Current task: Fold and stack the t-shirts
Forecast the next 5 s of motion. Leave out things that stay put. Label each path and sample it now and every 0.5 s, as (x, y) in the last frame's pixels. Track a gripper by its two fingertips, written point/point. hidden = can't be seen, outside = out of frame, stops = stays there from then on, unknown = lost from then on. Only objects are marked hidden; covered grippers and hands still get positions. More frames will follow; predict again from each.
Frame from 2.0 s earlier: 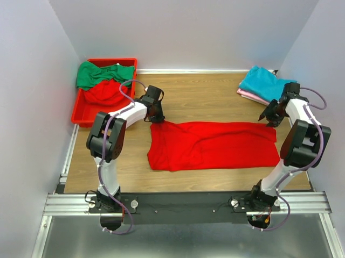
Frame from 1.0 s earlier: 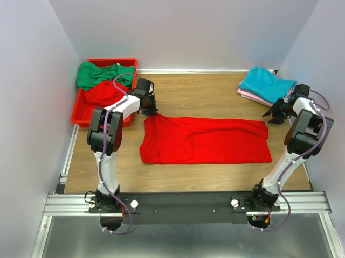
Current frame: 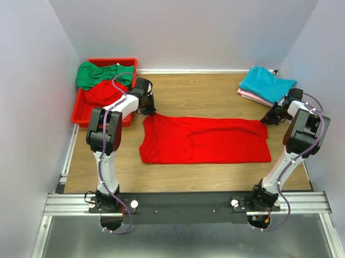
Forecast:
robot's left gripper: (155, 114)/(155, 114) (153, 111)/(153, 111) (149, 104)/(161, 102) (167, 108)/(180, 108) (186, 127)/(196, 130) (186, 143)/(193, 146) (190, 146)/(196, 149) (194, 151)/(194, 151) (193, 150)/(193, 150) (191, 150)/(191, 150) (189, 151)/(189, 151)
robot's right gripper: (261, 122)/(261, 122) (267, 120)/(267, 120) (267, 114)/(274, 120) (264, 129)/(270, 136) (265, 132)/(270, 136) (269, 133)/(270, 134) (269, 133)/(270, 134) (269, 133)/(270, 134) (270, 131)/(271, 132) stops

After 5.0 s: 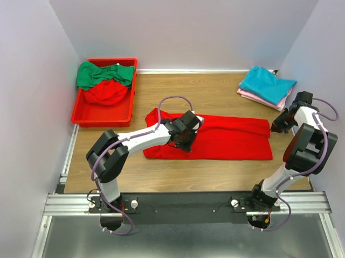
robot's left gripper: (189, 151)/(189, 151) (187, 151)/(187, 151) (186, 152)/(186, 152) (186, 152)/(186, 152) (187, 151)/(187, 151) (187, 152)/(187, 152) (186, 152)/(186, 152) (178, 147)/(195, 152) (163, 141)/(179, 142) (167, 130)/(182, 130) (164, 112)/(179, 113)
robot's right gripper: (271, 130)/(272, 130) (273, 127)/(274, 128) (271, 128)/(274, 131) (266, 134)/(270, 138) (268, 135)/(269, 136) (274, 129)/(274, 129) (275, 129)/(275, 129) (274, 126)/(282, 132) (248, 121)/(256, 125) (238, 129)/(245, 134) (235, 138)/(242, 144)

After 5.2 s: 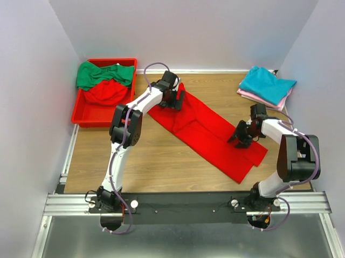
red t-shirt: (206, 132) (205, 133) (205, 133) (203, 133) (196, 135) (193, 133) stops
robot's left gripper: (164, 107)/(179, 109) (158, 107)/(173, 108) (163, 113)/(178, 113) (168, 111)/(182, 111) (170, 104)/(184, 105) (173, 98)/(186, 99) (173, 94)/(186, 95) (163, 106)/(180, 107) (170, 170)/(186, 169) (170, 181)/(187, 178) (165, 184)/(181, 181)
robot's right gripper: (228, 141)/(235, 147) (229, 136)/(236, 142) (225, 145)/(233, 151) (214, 152)/(222, 156) (195, 157)/(204, 161) (188, 154)/(198, 160) (189, 149)/(201, 155) (207, 163)/(220, 170) (219, 173)/(233, 179) (221, 176)/(233, 180) (220, 179)/(230, 183)

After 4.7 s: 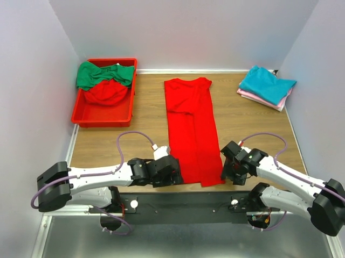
red t-shirt: (193, 132) (193, 132) (193, 132) (193, 132) (193, 131) (192, 131) (192, 131) (192, 131) (191, 125) (191, 119) (190, 116)
robot's left gripper: (166, 183)/(183, 181) (166, 183)/(181, 179) (168, 180)/(178, 178) (172, 182)/(173, 182) (177, 181)/(177, 181) (172, 178)/(181, 176) (170, 180)/(179, 179) (177, 180)/(177, 180) (178, 161)/(178, 161) (171, 145)/(171, 145) (172, 134)/(172, 134)
robot's right gripper: (222, 178)/(233, 183) (222, 180)/(226, 181) (222, 180)/(223, 181) (222, 180)/(222, 180) (219, 175)/(219, 175) (219, 175)/(219, 175) (219, 175)/(219, 175) (218, 173)/(218, 173) (212, 160)/(212, 160) (210, 146)/(210, 146) (211, 131)/(211, 131)

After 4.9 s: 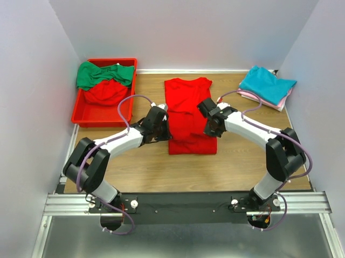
robot's left gripper: (172, 137)/(172, 137) (173, 123)/(173, 123) (172, 118)/(172, 118) (162, 111)/(173, 109) (156, 132)/(167, 131) (160, 138)/(172, 137) (164, 140)/(175, 138) (166, 142)/(174, 140) (171, 140)/(171, 140) (172, 136)/(172, 136) (173, 144)/(173, 144)
robot's right gripper: (210, 134)/(210, 134) (213, 121)/(213, 121) (209, 115)/(209, 115) (203, 105)/(217, 108) (207, 120)/(221, 124) (210, 134)/(221, 138) (211, 138)/(219, 141) (212, 138)/(218, 140) (213, 138)/(215, 138) (215, 134)/(215, 134) (225, 133)/(225, 133)

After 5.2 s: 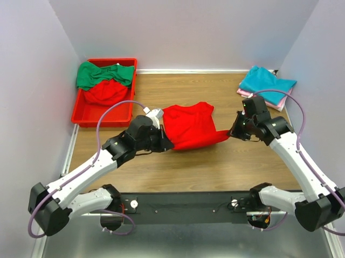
robot's left gripper: (173, 145)/(173, 145) (175, 142)/(175, 142) (172, 130)/(172, 130) (168, 123)/(168, 123) (158, 113)/(168, 109) (155, 120)/(168, 116) (157, 126)/(169, 122) (159, 129)/(167, 127) (164, 130)/(166, 129) (167, 129)/(167, 129) (168, 128)/(171, 127)
robot's right gripper: (229, 134)/(229, 134) (228, 123)/(228, 123) (222, 113)/(222, 113) (216, 107)/(216, 107) (204, 95)/(219, 100) (213, 104)/(227, 110) (210, 110)/(222, 115) (209, 115)/(220, 120) (205, 115)/(215, 119) (197, 117)/(207, 120) (196, 122)/(197, 122)

